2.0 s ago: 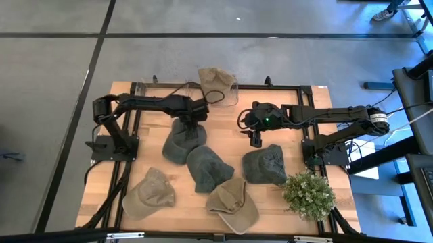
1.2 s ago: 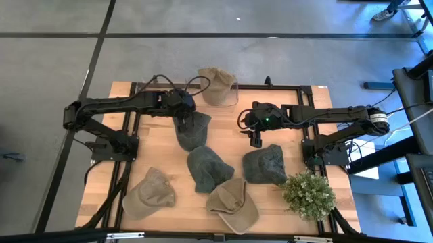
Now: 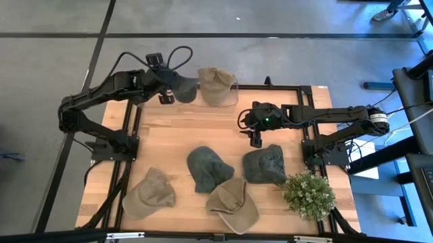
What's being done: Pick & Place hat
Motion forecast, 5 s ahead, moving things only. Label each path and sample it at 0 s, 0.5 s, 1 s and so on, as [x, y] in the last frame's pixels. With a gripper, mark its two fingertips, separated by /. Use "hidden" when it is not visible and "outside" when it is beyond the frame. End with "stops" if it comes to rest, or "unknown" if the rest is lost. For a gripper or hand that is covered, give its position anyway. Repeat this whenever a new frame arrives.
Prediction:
dark green cap: [181, 86] [168, 82] stops
robot's left gripper: [171, 71]/[171, 71] [157, 65]/[157, 65] [160, 66]/[160, 66] [159, 67]/[159, 67] [159, 67]/[159, 68] [159, 66]/[160, 69] [163, 66]/[164, 69] [203, 102]/[202, 105] [214, 145]/[212, 147] [223, 155]/[221, 157] [224, 161]/[221, 163]

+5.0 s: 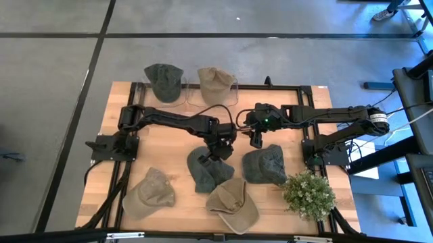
dark green cap: [208, 169] [208, 169] [208, 169] [208, 169] [208, 160] [209, 142] [210, 122] [211, 110] [212, 111] [213, 110] [219, 120]
robot's left gripper: [224, 161]/[221, 163] [225, 164]/[223, 166] [227, 162]/[223, 168] [224, 161]/[222, 165] [221, 150]/[221, 150] [220, 119]/[220, 119] [205, 101]/[205, 101] [206, 100]/[206, 100] [207, 99]/[207, 99] [207, 100]/[207, 101] [203, 95]/[206, 101]
robot's right gripper: [242, 133]/[244, 124] [243, 133]/[244, 124] [243, 133]/[244, 124] [244, 134]/[246, 125] [244, 134]/[246, 125] [243, 128]/[246, 119] [239, 129]/[241, 120] [231, 135]/[232, 124] [227, 129]/[229, 120] [229, 120]/[229, 120] [230, 122]/[230, 122]

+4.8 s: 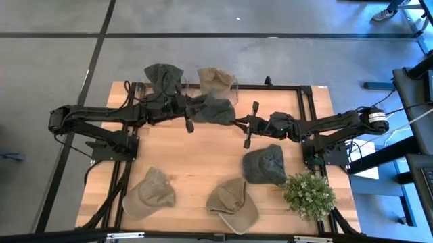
dark green cap: [213, 110] [227, 136] [232, 151] [232, 159] [233, 167] [234, 171] [235, 172] [235, 173] [235, 174] [237, 177] [237, 180]
robot's left gripper: [206, 100]/[207, 104] [206, 101]/[208, 109] [219, 117]/[219, 125] [231, 136]/[228, 143] [232, 144]/[228, 150] [232, 146]/[228, 152] [234, 148]/[230, 154] [234, 146]/[231, 152] [234, 150]/[230, 156] [234, 150]/[230, 156] [234, 154]/[229, 160]
robot's right gripper: [229, 121]/[229, 121] [233, 130]/[233, 130] [237, 158]/[237, 158] [237, 162]/[237, 162] [235, 164]/[235, 164] [235, 164]/[235, 164] [237, 167]/[237, 167] [238, 169]/[238, 169] [238, 169]/[238, 169] [240, 172]/[240, 172] [236, 172]/[236, 172]

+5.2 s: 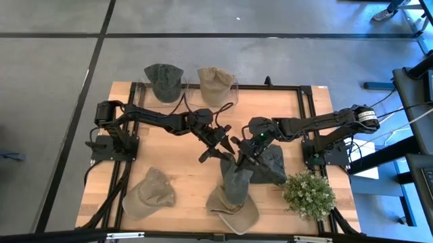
dark green cap: [235, 180] [233, 181] [233, 178] [233, 178] [233, 179] [232, 174] [224, 150] [205, 121] [191, 108] [176, 96] [167, 88]
robot's left gripper: [235, 154]/[230, 160] [232, 161]/[226, 167] [232, 161]/[226, 167] [232, 161]/[226, 167] [230, 162]/[228, 165] [229, 160]/[229, 161] [222, 144]/[221, 145] [202, 109]/[201, 110] [182, 82]/[182, 83] [171, 75]/[171, 76] [168, 71]/[168, 72]
robot's right gripper: [235, 172]/[234, 172] [235, 172]/[235, 171] [236, 172]/[236, 172] [238, 173]/[237, 173] [238, 173]/[238, 173] [237, 172]/[235, 171] [238, 148]/[236, 140] [241, 132]/[241, 123] [239, 133]/[240, 125] stops

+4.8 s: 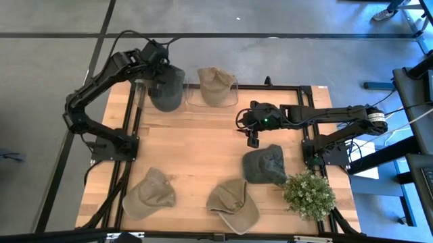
robot's left gripper: [169, 74]/[169, 75] [168, 70]/[167, 71] [167, 69]/[166, 70] [170, 72]/[169, 73] [168, 72]/[168, 73] [169, 72]/[169, 73] [165, 71]/[165, 72] [164, 71]/[164, 73] [167, 73]/[167, 75] [165, 71]/[165, 74] [166, 61]/[166, 68]

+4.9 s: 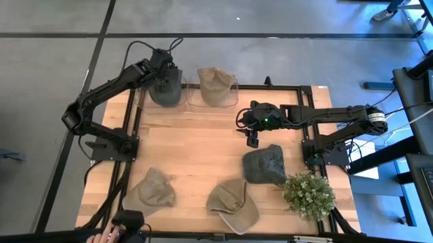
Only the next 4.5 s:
dark green cap: [265, 165] [265, 165] [265, 165] [265, 165] [265, 165] [265, 165] [265, 165] [258, 161] [250, 155] [245, 152]
robot's left gripper: [166, 65]/[166, 71] [167, 58]/[169, 65] [203, 88]/[203, 96] [215, 131]/[213, 139] [214, 145]/[210, 153] [214, 143]/[211, 151] [214, 137]/[211, 145] stops
robot's right gripper: [237, 130]/[238, 122] [237, 130]/[238, 122] [237, 131]/[238, 123] [239, 133]/[241, 125] [244, 136]/[247, 130] [269, 150]/[275, 147] [279, 166]/[286, 164] [276, 158]/[282, 155] [251, 145]/[253, 141] [241, 142]/[243, 139]

